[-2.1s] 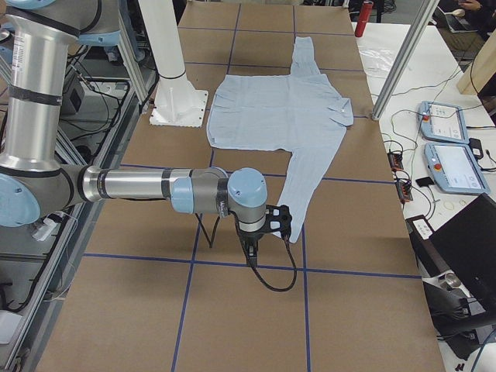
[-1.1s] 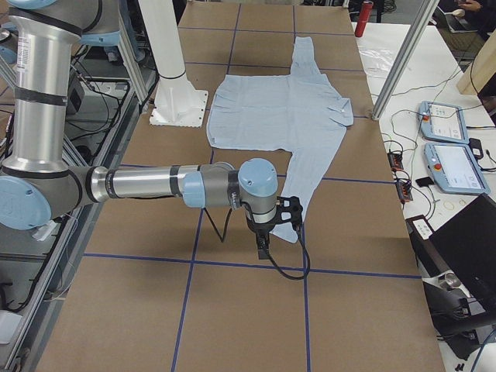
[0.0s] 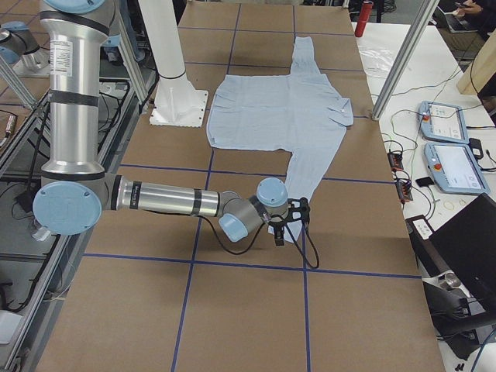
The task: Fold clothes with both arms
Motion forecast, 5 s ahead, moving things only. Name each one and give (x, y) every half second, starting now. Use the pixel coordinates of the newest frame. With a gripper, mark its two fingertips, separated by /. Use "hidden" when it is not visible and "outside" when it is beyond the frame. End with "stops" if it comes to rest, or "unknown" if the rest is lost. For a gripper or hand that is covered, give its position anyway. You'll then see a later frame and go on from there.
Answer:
light blue shirt: (284, 122) (284, 122) (284, 122) (284, 122) (284, 122) (284, 122) (284, 120) (283, 117) (282, 115) (282, 112) (281, 110)
robot's right gripper: (279, 217)/(281, 240) (278, 216)/(280, 238) (278, 219)/(279, 238) (277, 222)/(277, 238) (275, 225)/(276, 239) (275, 227)/(275, 235) (275, 218)/(275, 219) (282, 177)/(282, 178) (291, 115)/(291, 116) (300, 85)/(300, 86) (305, 84)/(305, 84)

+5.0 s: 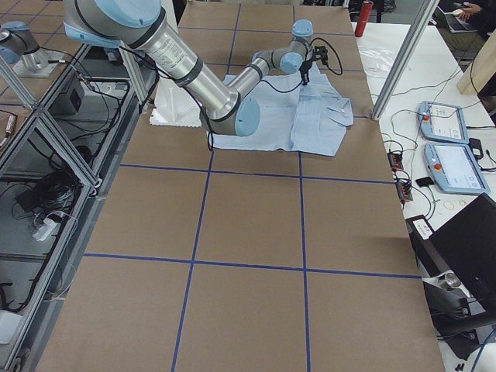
robot's left gripper: outside outside outside outside outside/(294, 4) (291, 13)/(291, 20) (295, 24)/(297, 31) (299, 30)/(301, 36) (297, 33)/(299, 39) stops
robot's right gripper: (304, 84)/(304, 85) (301, 79)/(301, 80) (293, 78)/(294, 79) (292, 65)/(295, 74) (291, 64)/(294, 76) (289, 88)/(291, 101) (287, 108)/(290, 121) stops

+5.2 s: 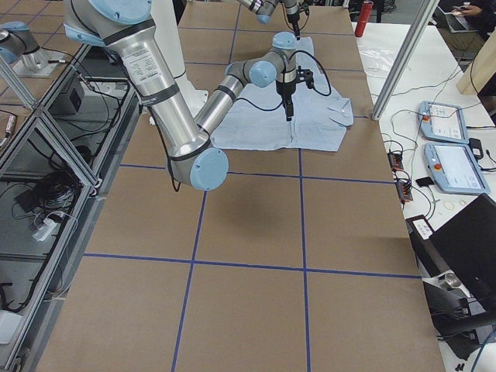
robot's left gripper: (296, 37)/(298, 41) (297, 38)/(298, 39) (299, 39)/(299, 39) (306, 37)/(306, 37) (319, 35)/(319, 36) (319, 57)/(320, 57) (311, 72)/(312, 72) (298, 86)/(298, 86) (282, 106)/(282, 106) (276, 116)/(277, 116) (258, 115)/(266, 115)
robot's right gripper: (285, 107)/(289, 121) (285, 107)/(289, 121) (285, 108)/(289, 122) (286, 116)/(290, 131) (288, 131)/(293, 146) (289, 141)/(295, 156) (288, 145)/(294, 160) (287, 147)/(293, 163) (286, 152)/(293, 168) (286, 152)/(292, 168) (286, 148)/(292, 164)

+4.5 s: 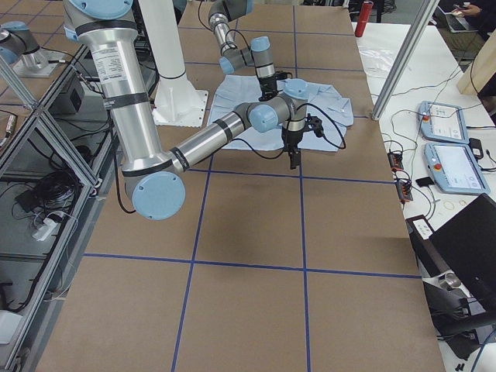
robot's left gripper: (275, 117)/(276, 117) (257, 114)/(266, 114) (251, 88)/(258, 91) (247, 72)/(252, 76) (247, 69)/(250, 74) (241, 70)/(244, 76) (239, 63)/(242, 69) (238, 59)/(241, 64) stops
robot's right gripper: (286, 152)/(292, 168) (286, 148)/(292, 164) (278, 136)/(281, 152) (260, 127)/(260, 143) (251, 126)/(250, 142) (240, 127)/(239, 142) (226, 129)/(224, 143) (219, 131)/(217, 145) (219, 138)/(216, 150) (217, 142)/(216, 149) (216, 143)/(216, 143)

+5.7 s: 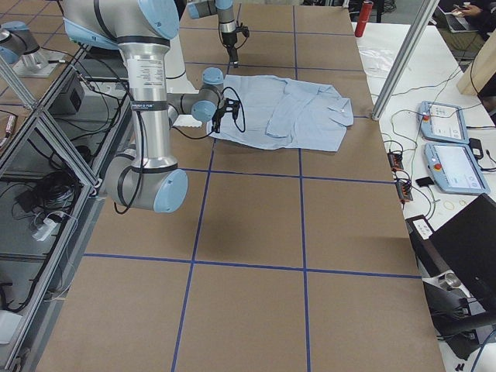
light blue shirt: (280, 113) (280, 113) (280, 113) (281, 113) (281, 113) (281, 113) (281, 113) (281, 112) (284, 111) (290, 110) (295, 109)
robot's left gripper: (233, 63)/(236, 69) (231, 73)/(234, 80) (232, 73)/(234, 80) (231, 75)/(233, 80) (230, 75)/(232, 80) (229, 76)/(230, 80) (229, 77)/(230, 79) (227, 78)/(227, 79) (231, 71)/(231, 71) (241, 65)/(241, 65) (247, 60)/(247, 60)
robot's right gripper: (218, 132)/(218, 133) (220, 130)/(220, 130) (221, 128)/(221, 129) (222, 128)/(222, 129) (223, 129)/(222, 129) (223, 128)/(223, 128) (223, 128)/(223, 128) (224, 127)/(224, 127) (232, 122)/(232, 123) (242, 116)/(242, 117) (250, 112)/(249, 112)

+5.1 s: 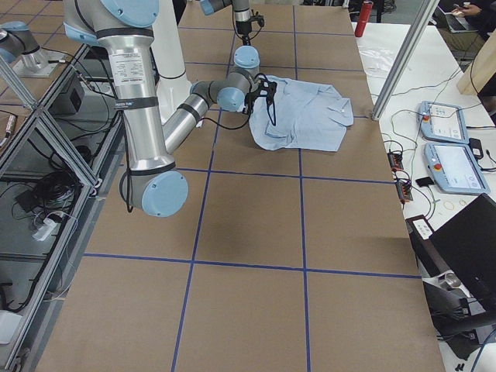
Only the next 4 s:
light blue shirt: (296, 109) (301, 109) (306, 109) (309, 110) (310, 111) stops
robot's left gripper: (248, 59)/(248, 59) (263, 51)/(263, 51) (289, 52)/(289, 52) (310, 55)/(310, 55) (314, 61)/(314, 61) (312, 66)/(312, 66) (311, 67)/(312, 68) (310, 57)/(315, 62) (308, 53)/(314, 58)
robot's right gripper: (251, 112)/(251, 112) (266, 109)/(266, 109) (289, 111)/(289, 111) (311, 119)/(311, 119) (319, 124)/(319, 125) (324, 131)/(323, 132) (324, 130)/(322, 134) (314, 127)/(309, 141) (289, 133)/(285, 148)

